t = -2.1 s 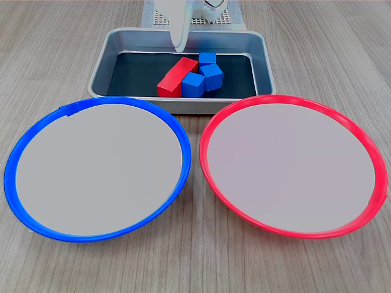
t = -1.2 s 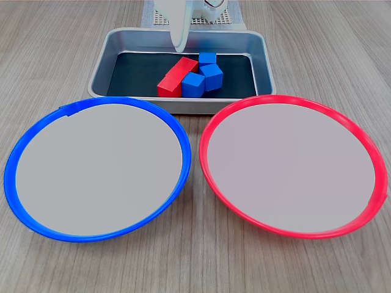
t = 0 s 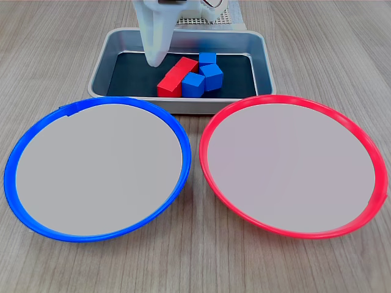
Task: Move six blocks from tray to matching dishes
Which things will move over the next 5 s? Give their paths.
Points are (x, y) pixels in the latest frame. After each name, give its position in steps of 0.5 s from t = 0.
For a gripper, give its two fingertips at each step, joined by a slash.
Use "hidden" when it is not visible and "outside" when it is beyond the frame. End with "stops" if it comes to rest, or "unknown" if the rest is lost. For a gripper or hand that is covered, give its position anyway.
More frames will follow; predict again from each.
red cube: (169, 89) (170, 89) (170, 89) (170, 89) (194, 89) (287, 134) (290, 191) stops
red cube: (178, 79) (197, 84) (206, 85) (206, 85) (206, 85) (206, 85) (206, 85) (206, 85) (207, 84) (208, 81) (209, 78)
blue cube: (193, 85) (211, 91) (219, 93) (219, 93) (219, 93) (219, 93) (219, 93) (219, 93) (219, 94) stops
blue cube: (211, 77) (214, 76) (219, 76) (219, 76) (219, 76) (219, 76) (219, 76) (219, 76) (220, 74) (224, 70) (228, 67)
white robot gripper: (152, 65)/(156, 65) (185, 76)/(191, 77) (184, 74)/(196, 77) (155, 83)/(181, 95) (181, 86)/(202, 97) (260, 102)/(282, 116) (213, 53)/(223, 55) (200, 71)/(220, 69) (197, 86)/(234, 80) (201, 92)/(234, 88) (204, 98)/(235, 96)

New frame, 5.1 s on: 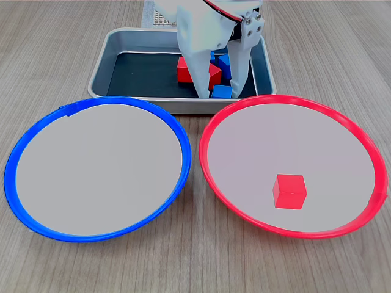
red cube: (209, 77) (209, 77) (209, 77) (209, 77) (209, 77) (209, 77) (209, 77) (209, 77) (209, 77) (209, 77) (243, 95)
red cube: (186, 70) (186, 70) (186, 70) (186, 70) (186, 70) (186, 70) (178, 70) (235, 115) (309, 172) stops
blue cube: (221, 96) (164, 107) (108, 118) (110, 163) (127, 190) stops
white robot gripper: (205, 99)/(235, 98) (156, 109)/(175, 115) (107, 120)/(114, 133) (106, 81)/(112, 90) (148, 50)/(167, 53) (171, 56)/(197, 60) (166, 66)/(189, 70) (205, 89)/(237, 97) (255, 115)/(299, 129) (179, 49)/(205, 63) (217, 76)/(245, 91)

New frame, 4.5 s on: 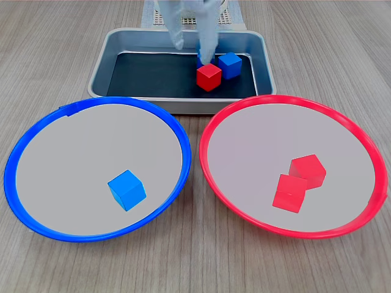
red cube: (209, 77) (243, 95) (277, 114) (285, 139) (261, 165) stops
blue cube: (206, 60) (206, 60) (206, 60) (206, 60) (206, 60) (205, 60) (202, 60) (198, 60) (180, 52) (139, 117) (112, 171)
white robot gripper: (179, 49)/(205, 63) (217, 76)/(245, 91) (255, 103)/(285, 118) (259, 104)/(283, 114) (215, 65)/(228, 68) (189, 43)/(212, 46) (188, 51)/(210, 53) (187, 59)/(208, 60) (171, 49)/(188, 58) (132, 101)/(144, 119) (159, 81)/(168, 90)

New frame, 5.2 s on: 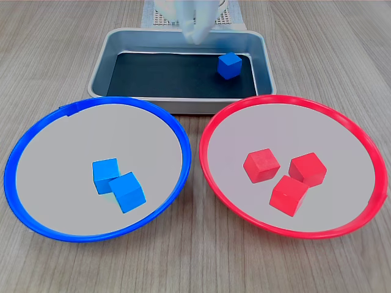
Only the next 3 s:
blue cube: (230, 65) (229, 66) (229, 66) (166, 111) (103, 156) (87, 192) (87, 196)
white robot gripper: (190, 41)/(197, 43) (205, 50)/(219, 58) (219, 59)/(241, 73) (163, 97)/(164, 115) (107, 136)/(86, 156) outside (194, 49)/(192, 43)

